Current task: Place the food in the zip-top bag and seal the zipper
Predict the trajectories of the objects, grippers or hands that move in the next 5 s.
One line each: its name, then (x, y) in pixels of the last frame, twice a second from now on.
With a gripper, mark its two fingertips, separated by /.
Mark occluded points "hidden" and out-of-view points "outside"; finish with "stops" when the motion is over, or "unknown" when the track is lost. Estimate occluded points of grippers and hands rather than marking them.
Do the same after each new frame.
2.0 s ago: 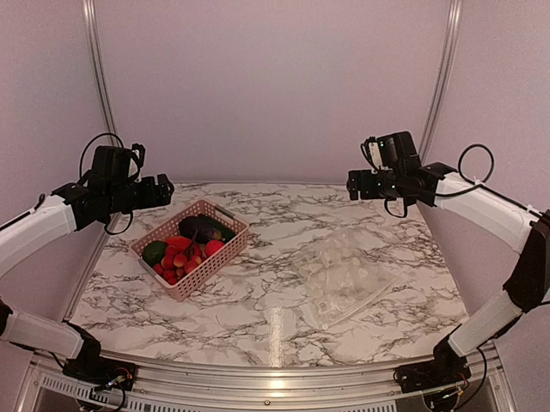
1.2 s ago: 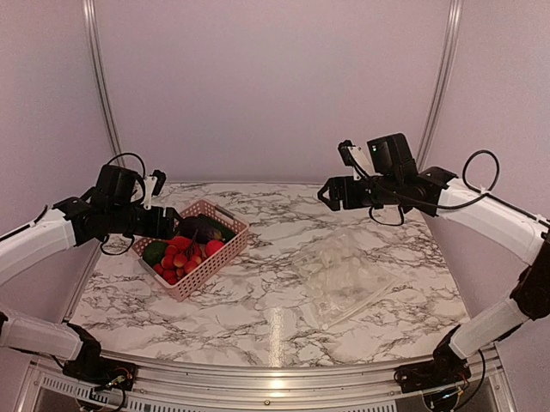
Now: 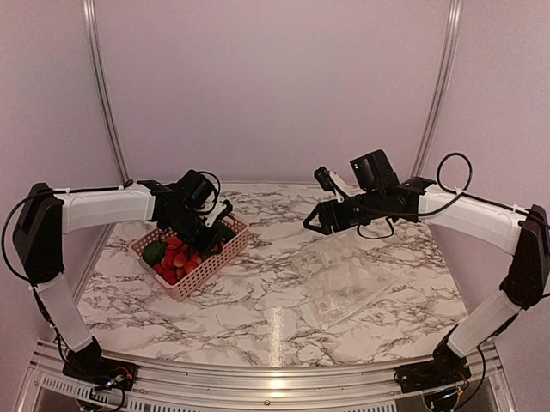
pink perforated basket: (190, 249) (192, 248) (222, 233) (227, 231) stops
clear zip-top bag: (343, 278) (343, 278) (343, 278) (343, 278) (343, 278) (343, 278) (343, 278) (337, 275) (327, 270) (330, 229) (334, 224)
purple eggplant: (199, 229) (201, 228) (232, 217) (236, 215) stops
bunch of red lychees: (179, 262) (180, 261) (206, 243) (211, 240) stops
dark green avocado: (156, 252) (156, 252) (187, 231) (192, 227) stops
oblong orange-red pepper: (179, 244) (179, 243) (213, 227) (218, 225) stops
round red tomato: (215, 248) (217, 248) (243, 236) (247, 234) stops
green cucumber: (217, 227) (219, 227) (252, 217) (257, 215) stops
robot's left gripper: (213, 249)/(221, 252) (220, 254)/(221, 254) (244, 241)/(245, 243) (240, 213)/(256, 225) (233, 209)/(254, 215) (219, 215)/(250, 213) (226, 208)/(252, 205) (228, 207)/(253, 204) (229, 205)/(253, 202) (234, 202)/(256, 199) (273, 197)/(297, 198)
robot's right gripper: (304, 225)/(319, 221) (310, 230)/(324, 226) (319, 237)/(334, 232) (336, 250)/(350, 247) (371, 288)/(385, 292) (388, 300)/(399, 305) (392, 293)/(399, 297) (384, 280)/(393, 285) (370, 267)/(374, 269) (364, 211)/(364, 211) (338, 186)/(338, 186)

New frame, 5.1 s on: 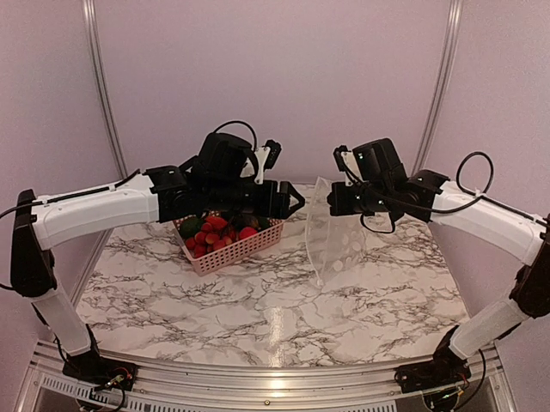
clear zip-top bag: (333, 233) (326, 231) (322, 231) (317, 224) (311, 218) (322, 212) (366, 183) (360, 227) (336, 233) (333, 233) (331, 234)
robot's left gripper: (278, 201)/(303, 203) (282, 223)/(306, 224) (302, 227)/(303, 227) (305, 216)/(305, 216) (305, 212)/(305, 212) (301, 218)/(308, 215) (261, 199)/(292, 196) (237, 214)/(270, 218) (218, 225)/(251, 227) (209, 209)/(232, 202) (217, 214)/(238, 202)
robot's right gripper: (329, 199)/(329, 199) (320, 199)/(320, 199) (318, 200)/(321, 200) (309, 211)/(318, 211) (325, 208)/(333, 208) (328, 205)/(328, 205) (394, 161)/(394, 161) (348, 217)/(348, 217) (332, 222)/(332, 222) (329, 223)/(329, 223) (328, 223)/(328, 223)

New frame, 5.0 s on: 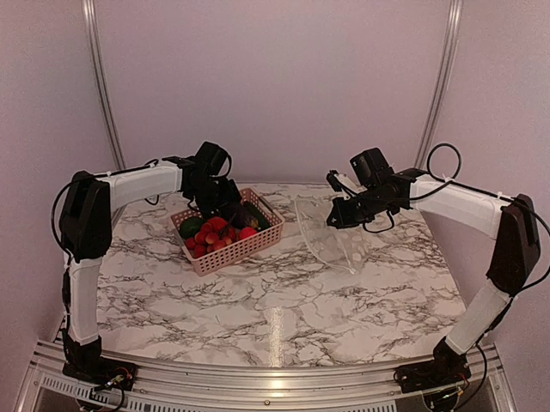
clear zip-top bag: (331, 233) (332, 237) (332, 237) (332, 239) (331, 239) (320, 222) (314, 223) (309, 221) (309, 213) (342, 184) (348, 239)
purple eggplant: (236, 215) (236, 215) (239, 215) (242, 209) (239, 177) (259, 154) (294, 154) (301, 179) (319, 242) (342, 211) (370, 247)
robot's left gripper: (217, 214)/(238, 201) (222, 218)/(239, 205) (228, 219)/(249, 201) (235, 224)/(253, 211) (226, 178)/(247, 167) (248, 146)/(270, 138) (284, 139)/(308, 135) (285, 158)/(313, 158) (285, 124)/(320, 118) (245, 138)/(277, 128) (205, 185)/(242, 182)
robot's right gripper: (328, 223)/(328, 223) (327, 227)/(327, 227) (327, 227)/(327, 227) (328, 229)/(328, 229) (328, 228)/(328, 228) (325, 211)/(325, 211) (320, 205)/(320, 205) (316, 187)/(316, 187) (318, 185)/(318, 185) (358, 160)/(358, 160) (337, 220)/(337, 220)

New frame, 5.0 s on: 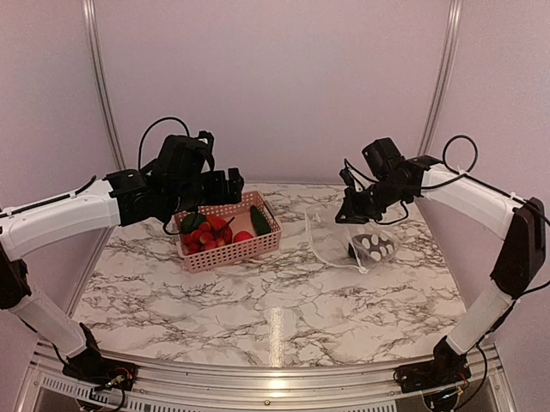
clear zip-top bag: (348, 239) (344, 239) (341, 238) (341, 234) (339, 231) (339, 233) (341, 236) (342, 239) (340, 239) (335, 234) (326, 234)
purple eggplant: (370, 247) (366, 247) (361, 247) (358, 247) (354, 246) (353, 247) (352, 248) (351, 249) (349, 249) (346, 249) (334, 252)
bunch of red lychees: (206, 238) (206, 238) (206, 238) (206, 238) (206, 238) (206, 238) (207, 238) (214, 233) (229, 220) (245, 201) (291, 168)
robot's left gripper: (205, 185)/(242, 182) (195, 204)/(221, 204) (205, 220)/(230, 225) (217, 214)/(241, 224) (222, 212)/(240, 219) (228, 218)/(239, 225) (227, 223)/(233, 227) (231, 222)/(233, 223) (237, 185)/(240, 186) (247, 167)/(250, 168) (284, 126)/(287, 126)
robot's right gripper: (337, 220)/(337, 220) (332, 231)/(332, 231) (330, 223)/(330, 223) (335, 216)/(335, 216) (332, 210)/(332, 210) (335, 217)/(335, 217) (342, 221)/(342, 221) (342, 226)/(342, 226) (339, 222)/(339, 222) (333, 213)/(333, 213) (328, 205)/(328, 205)

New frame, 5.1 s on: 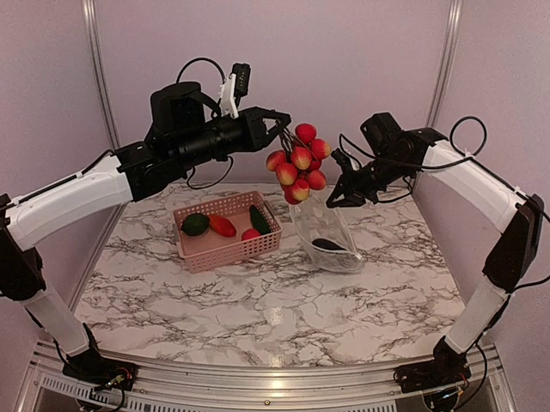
clear zip-top bag: (325, 234) (318, 231) (316, 231) (309, 227) (306, 222) (311, 227) (299, 228) (298, 234) (298, 229) (302, 222) (322, 214)
purple eggplant: (332, 252) (325, 257) (321, 258) (318, 256) (318, 250) (326, 241) (311, 243) (307, 242) (301, 236) (299, 231) (322, 219)
bunch of red lychees: (298, 163) (319, 179) (312, 213) (303, 208) (302, 211) (326, 248) (308, 251) (306, 253) (304, 250) (304, 245) (326, 233)
robot's left gripper: (287, 120)/(289, 119) (308, 138)/(309, 137) (303, 176)/(304, 175) (291, 175)/(293, 175) (286, 175)/(290, 174) (265, 147)/(300, 140) (244, 221)/(265, 222) (264, 234)/(264, 234) (273, 216)/(273, 216) (278, 204)/(278, 204) (299, 190)/(302, 189)
robot's right gripper: (327, 205)/(327, 205) (324, 202)/(324, 202) (323, 200)/(323, 200) (322, 195)/(322, 195) (321, 186)/(321, 186) (319, 188)/(319, 188) (314, 196)/(314, 196) (305, 208)/(309, 209) (314, 222)/(318, 222) (325, 217)/(328, 217) (346, 192)/(346, 192)

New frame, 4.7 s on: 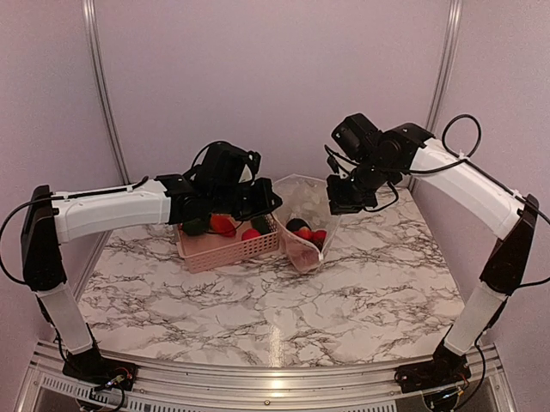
clear zip-top bag: (305, 221) (338, 207) (337, 230) (335, 237) (333, 238) (333, 239) (333, 241) stops
purple eggplant: (300, 230) (343, 209) (344, 225) (343, 231) (341, 232) (339, 233) (338, 234) stops
bunch of red lychees: (305, 244) (345, 223) (346, 242) (344, 249) (344, 250) (343, 251) (342, 252) stops
dark green avocado: (195, 224) (195, 224) (195, 224) (195, 224) (195, 224) (195, 224) (195, 224) (195, 224) (197, 227) (202, 233) (206, 239)
robot's left gripper: (280, 203)/(280, 203) (294, 183)/(320, 172) (247, 206)/(278, 199) (196, 196)/(227, 187) (199, 176)/(233, 171) (196, 197)/(224, 205) (191, 207)/(217, 215) (187, 210)/(213, 220) (191, 223)/(216, 232) (198, 230)/(224, 238) (201, 224)/(228, 232)
robot's right gripper: (332, 211)/(332, 211) (357, 186)/(357, 186) (337, 218)/(337, 218) (333, 219)/(333, 219) (332, 219)/(332, 219) (331, 220)/(331, 220) (333, 222)/(333, 222) (334, 224)/(334, 224) (333, 228)/(333, 228) stops

